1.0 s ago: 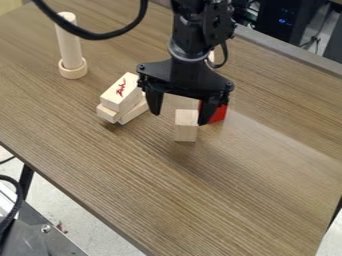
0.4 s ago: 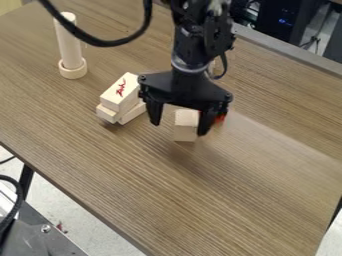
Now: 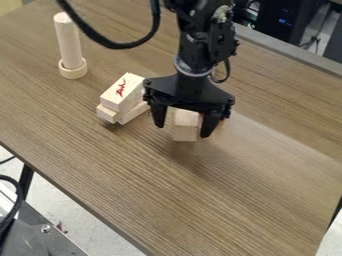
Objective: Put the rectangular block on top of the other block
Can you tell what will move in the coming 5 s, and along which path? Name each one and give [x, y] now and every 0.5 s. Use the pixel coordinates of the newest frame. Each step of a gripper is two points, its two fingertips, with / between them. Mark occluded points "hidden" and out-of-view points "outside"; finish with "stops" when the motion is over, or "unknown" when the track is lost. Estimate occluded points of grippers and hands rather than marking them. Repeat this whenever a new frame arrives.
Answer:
plain wooden block: [186, 126] [185, 125] [190, 111] [202, 79] [211, 56] [208, 42] [203, 43] [202, 43] [202, 46] [203, 46] [207, 45]
black robot gripper: [160, 127]/[204, 137] [166, 127]/[201, 135] [173, 114]/[204, 120] [185, 82]/[218, 89] [196, 59]/[225, 66] [194, 45]/[221, 50] [189, 46]/[216, 50] [189, 47]/[215, 49] [189, 50]/[214, 53] [190, 49]/[215, 52] [194, 50]/[220, 52]

